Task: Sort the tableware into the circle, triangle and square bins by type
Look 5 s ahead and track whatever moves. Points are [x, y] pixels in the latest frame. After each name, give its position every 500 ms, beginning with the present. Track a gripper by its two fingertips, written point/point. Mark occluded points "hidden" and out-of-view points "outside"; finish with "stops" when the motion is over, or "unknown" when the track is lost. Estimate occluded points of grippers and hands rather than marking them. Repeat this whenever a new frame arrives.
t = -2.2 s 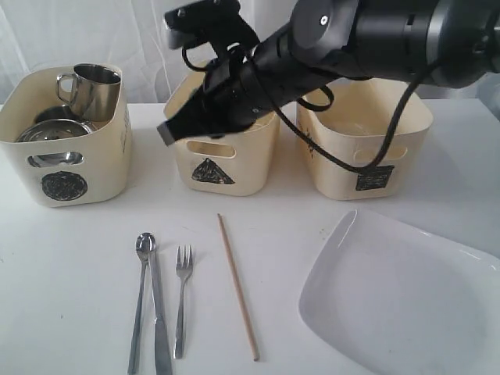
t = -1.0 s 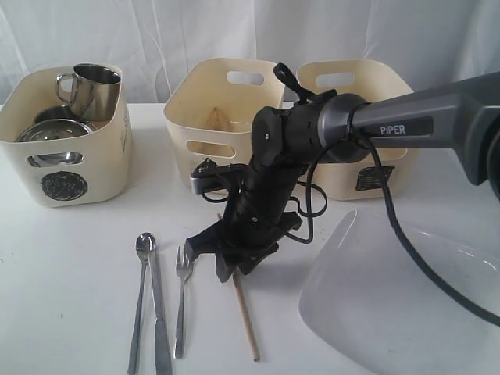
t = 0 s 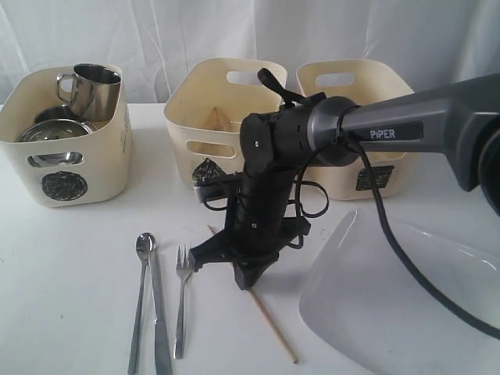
wooden chopstick: [252, 294] [228, 209] [181, 33] [216, 71] [231, 115] hidden hidden hidden [228, 141] stops
long metal spoon: [141, 301] [141, 301] [141, 301] [141, 301] [141, 301] [141, 301] [141, 301] [141, 301] [141, 301] [149, 299] [164, 295]
metal table knife: [159, 316] [159, 316] [159, 316] [159, 316] [159, 316] [159, 316] [159, 316] [159, 316] [159, 316] [170, 318] [191, 319]
metal fork: [182, 301] [182, 301] [182, 301] [182, 301] [182, 301] [182, 301] [182, 301] [182, 301] [182, 301] [186, 299] [194, 295]
black robot gripper: [243, 288]/[248, 285] [220, 206]/[226, 203] [180, 36]/[186, 33] [212, 74]/[219, 71] [222, 83]/[238, 80] [169, 155]/[191, 148] [105, 256]/[128, 242] [104, 293]/[132, 278] [131, 312]/[168, 300] [139, 302]/[167, 295] [159, 296]/[171, 292]

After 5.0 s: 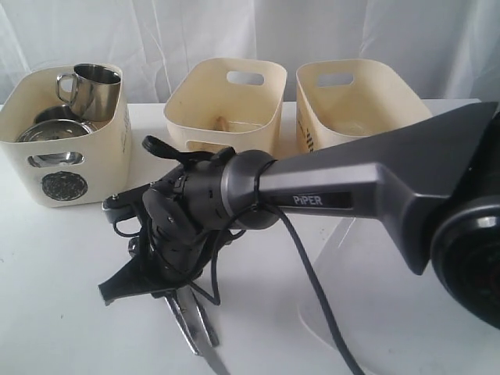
long metal spoon: [164, 295] [177, 291] [170, 292] [166, 293] [163, 292] [154, 205] [209, 87] [199, 94] [207, 93] [216, 92] [195, 110]
metal table knife: [191, 319] [204, 305] stops
metal fork: [194, 295] [216, 280] stops
black robot gripper: [159, 296]/[171, 292] [169, 276]/[180, 272] [134, 280]/[157, 266] [130, 283]/[151, 271] [147, 286]/[155, 282] [141, 198]/[148, 194] [197, 80]/[203, 76] [190, 91]/[197, 87] [197, 89]/[204, 85] [204, 87]/[210, 84] [201, 94]/[219, 80]

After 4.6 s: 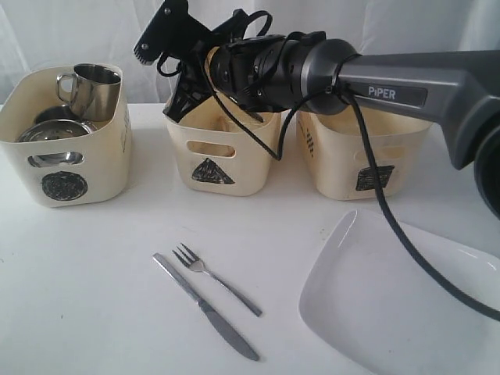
long metal spoon: [217, 92] [190, 114] [219, 137] hidden hidden hidden hidden hidden hidden hidden hidden
metal table knife: [206, 307] [206, 307] [206, 307] [206, 307] [206, 307] [206, 307] [207, 306] [208, 304] [198, 309] [194, 311] [194, 311]
black robot gripper: [205, 87]/[212, 84] [200, 95]/[220, 80] [219, 91]/[237, 78] [199, 175]/[221, 160] [178, 259]/[204, 241] [171, 305]/[198, 285] [183, 296]/[204, 278] [187, 290]/[194, 285] [181, 271]/[188, 266] [167, 237]/[173, 233] [150, 303]/[177, 277]

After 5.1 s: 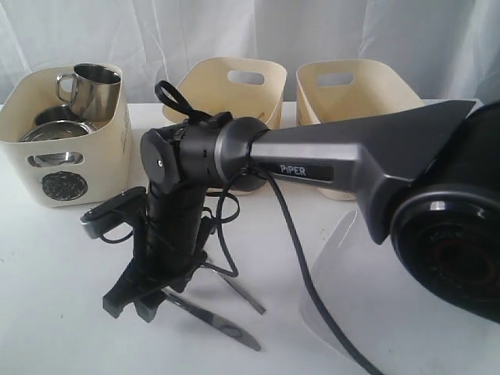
metal table knife: [194, 311] [195, 311] [197, 307] [189, 285] [178, 165] [184, 67] [203, 79] hidden hidden hidden hidden
black robot gripper: [147, 321]/[179, 291] [157, 307]/[173, 290] [164, 301]/[176, 290] [162, 277]/[170, 271] [165, 161]/[172, 155] [177, 65]/[183, 60] [194, 77]/[200, 73] [206, 86]/[216, 79] [218, 94]/[232, 84] [228, 97]/[246, 84] [212, 194]/[235, 174]

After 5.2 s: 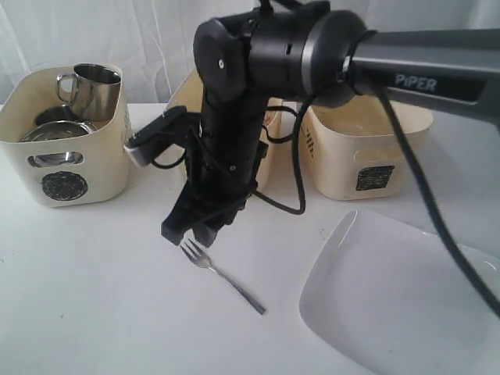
metal fork: [223, 277] [223, 277] [224, 278] [205, 247] [166, 43] [217, 55] [220, 138] stops
black robot gripper: [205, 246]/[229, 223] [213, 304]/[241, 269] [232, 291]/[238, 285] [212, 262]/[220, 256] [173, 61]/[180, 57] [224, 80]/[230, 77] [233, 94]/[255, 88] [310, 103]/[325, 99] [440, 189]/[456, 184] [482, 282]/[498, 274] [483, 295]/[498, 287]

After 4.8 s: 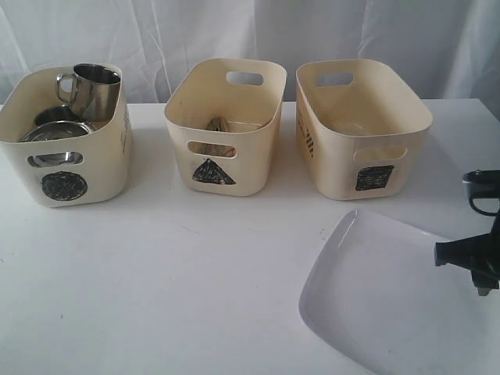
white square plate: [408, 297] [408, 297] [408, 297] [408, 297] [408, 297] [408, 297] [408, 297] [408, 297] [405, 297] [388, 301] [367, 301]
black robot gripper: [483, 295]/[498, 287] outside [437, 173]/[439, 162] [447, 157]/[451, 145] [468, 182]/[471, 170] [491, 219]/[492, 206] [486, 237]/[486, 225] [480, 255]/[480, 243] [465, 259]/[465, 248] [451, 270]/[450, 259] [446, 287]/[444, 275]

